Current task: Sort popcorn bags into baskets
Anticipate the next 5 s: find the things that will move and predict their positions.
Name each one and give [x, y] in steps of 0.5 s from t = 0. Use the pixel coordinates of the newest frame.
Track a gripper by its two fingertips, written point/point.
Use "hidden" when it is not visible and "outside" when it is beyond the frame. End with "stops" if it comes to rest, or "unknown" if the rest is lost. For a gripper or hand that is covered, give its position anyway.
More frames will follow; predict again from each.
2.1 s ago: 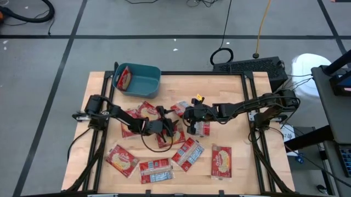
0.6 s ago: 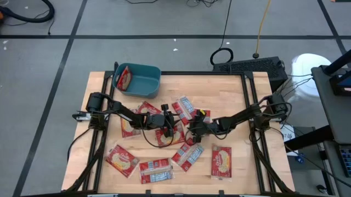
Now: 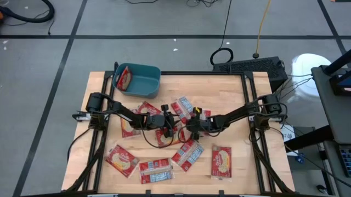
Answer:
robot's left gripper: [180, 116]/[180, 121] [179, 113]/[179, 121] [180, 111]/[181, 116] [181, 110]/[182, 112] [180, 107]/[180, 110] [182, 112]/[182, 113] [182, 113]/[182, 115] [179, 113]/[178, 118] [172, 110]/[173, 118] [176, 105]/[177, 113] [177, 106]/[177, 112]
robot's right gripper: [187, 122]/[187, 121] [184, 119]/[184, 119] [182, 120]/[182, 120] [185, 110]/[186, 107] [194, 111]/[197, 106] [189, 119]/[191, 113] [182, 121]/[183, 117] [182, 118]/[182, 117] [182, 115]/[182, 114] [184, 111]/[184, 111] [185, 110]/[185, 110]

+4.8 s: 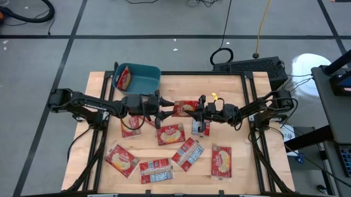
red popcorn bag: [185, 108] [185, 109] [185, 110] [183, 110] [176, 105] [155, 91] [140, 75] [137, 74] stops
robot's left gripper: [177, 104]/[177, 111] [180, 107]/[180, 113] [180, 108]/[180, 115] [180, 110]/[180, 112] [175, 105]/[175, 106] [152, 88]/[152, 89] [136, 72]/[136, 73] [135, 72]/[136, 72] [132, 70]/[133, 71] [132, 71]/[133, 72] [134, 72]/[135, 72]
robot's right gripper: [185, 110]/[185, 110] [185, 110]/[185, 110] [185, 111]/[185, 110] [184, 111]/[184, 111] [185, 110]/[185, 105] [188, 118]/[189, 112] [189, 127]/[189, 119] [189, 129]/[189, 122] [190, 130]/[190, 122] [191, 125]/[192, 118] [191, 125]/[192, 118]

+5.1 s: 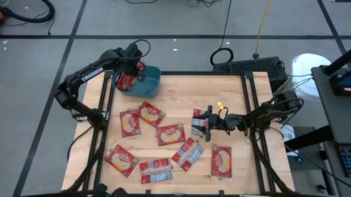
red popcorn bag: [134, 74] [132, 74] [131, 76] [129, 77] [130, 79] [130, 80] [129, 80] stops
robot's left gripper: [135, 72]/[135, 73] [132, 72]/[133, 72] [131, 75]/[132, 75] [128, 75]/[129, 76] [126, 74]/[130, 76] [127, 73]/[131, 75] [142, 76]/[145, 79] [144, 83]/[145, 84] [139, 77]/[140, 78] [134, 74]/[136, 75] [132, 74]/[134, 75]

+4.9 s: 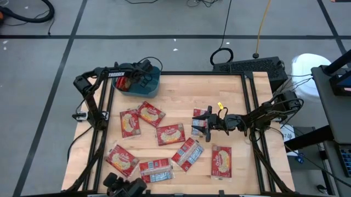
robot's left gripper: [132, 74]/[134, 76] [133, 70]/[135, 71] [154, 86]/[155, 88] [157, 123]/[158, 126] [155, 127]/[156, 129] [155, 128]/[156, 131] [154, 131]/[154, 133] [154, 131]/[155, 133] [153, 133]/[154, 135] [152, 132]/[153, 135] [154, 137]/[154, 140]
robot's right gripper: [191, 126]/[192, 118] [191, 125]/[192, 118] [191, 124]/[192, 118] [191, 130]/[194, 123] [190, 137]/[192, 130] [178, 143]/[180, 136] [174, 148]/[175, 140] [171, 146]/[172, 140] [174, 146]/[174, 141] [175, 143]/[175, 140] [172, 141]/[172, 141]

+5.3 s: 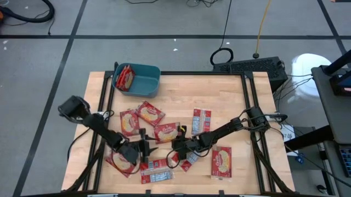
red popcorn bag: [168, 133] [168, 133] [169, 132] [168, 129] [167, 127] [166, 127] [164, 127] [164, 127] stops
robot's left gripper: [158, 140]/[159, 148] [161, 136]/[162, 143] [161, 138]/[161, 138] [161, 137]/[161, 137] [162, 136]/[162, 136] [162, 136]/[162, 136] [164, 138]/[164, 139] [163, 134]/[164, 140] [158, 133]/[159, 139] [159, 136]/[160, 139] [160, 136]/[161, 141]
robot's right gripper: [172, 140]/[172, 140] [171, 142]/[171, 142] [171, 140]/[171, 139] [177, 143]/[178, 136] [175, 139]/[175, 132] [173, 132]/[173, 129] [172, 132]/[172, 132] [172, 132]/[172, 132] [176, 134]/[176, 130] [175, 130]/[175, 128] [172, 131]/[172, 131]

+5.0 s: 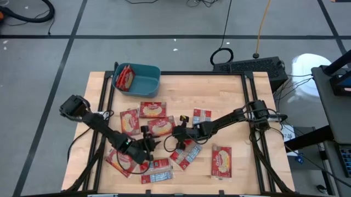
red popcorn bag: [161, 126] [161, 126] [161, 126] [160, 125] [159, 124] [160, 126] [162, 128] [164, 136] [166, 147] [165, 150] [166, 153]
robot's left gripper: [160, 136]/[161, 141] [158, 130]/[160, 138] [158, 130]/[159, 136] [159, 131]/[160, 136] [160, 132]/[161, 138] [160, 126]/[161, 134] [161, 131]/[161, 132] [164, 140]/[164, 141] [165, 152]/[165, 153] [163, 157]/[163, 158] [162, 163]/[162, 163]
robot's right gripper: [172, 131]/[172, 131] [171, 131]/[171, 131] [174, 132]/[174, 129] [173, 133]/[175, 127] [170, 131]/[170, 131] [168, 133]/[168, 133] [168, 137]/[168, 136] [171, 142]/[172, 138] [180, 148]/[181, 143] [182, 151]/[183, 146] [187, 151]/[188, 146]

